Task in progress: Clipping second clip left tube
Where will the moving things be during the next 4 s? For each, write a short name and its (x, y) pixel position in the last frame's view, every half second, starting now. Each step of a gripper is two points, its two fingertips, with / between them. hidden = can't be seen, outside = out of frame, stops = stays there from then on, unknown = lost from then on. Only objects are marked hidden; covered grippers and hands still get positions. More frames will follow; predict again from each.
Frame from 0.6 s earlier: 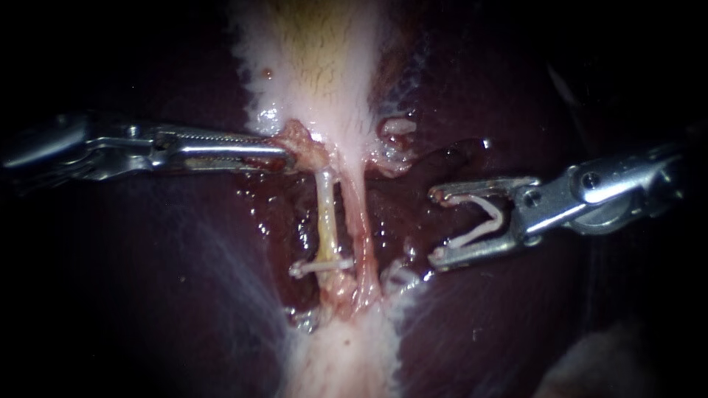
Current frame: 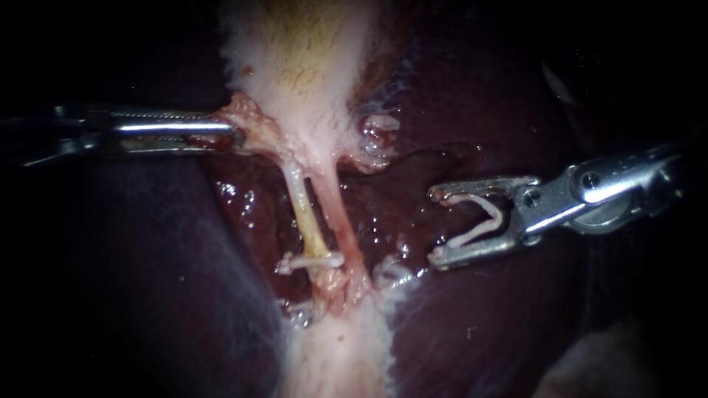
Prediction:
white V-shaped surgical clip: (471, 222) (423, 235) (375, 248) (354, 251) (330, 253) (311, 263) (304, 281) (297, 301) (291, 298)
white closed surgical clip: (310, 262) (309, 262) (308, 263) (307, 263) (305, 263) (304, 266) (299, 277) (292, 293) (289, 294)
yellowish duct with tissue flap: (301, 207) (300, 207) (299, 207) (298, 207) (298, 207) (297, 209) (295, 215) (292, 223) (294, 224)
right gripper: (431, 193)/(430, 261) (386, 208)/(382, 274) (340, 222)/(334, 287) (321, 228)/(315, 287) (302, 234)/(296, 285) (283, 244)/(279, 293) (270, 260)/(270, 312) (258, 280)/(259, 336) (253, 289)/(252, 320)

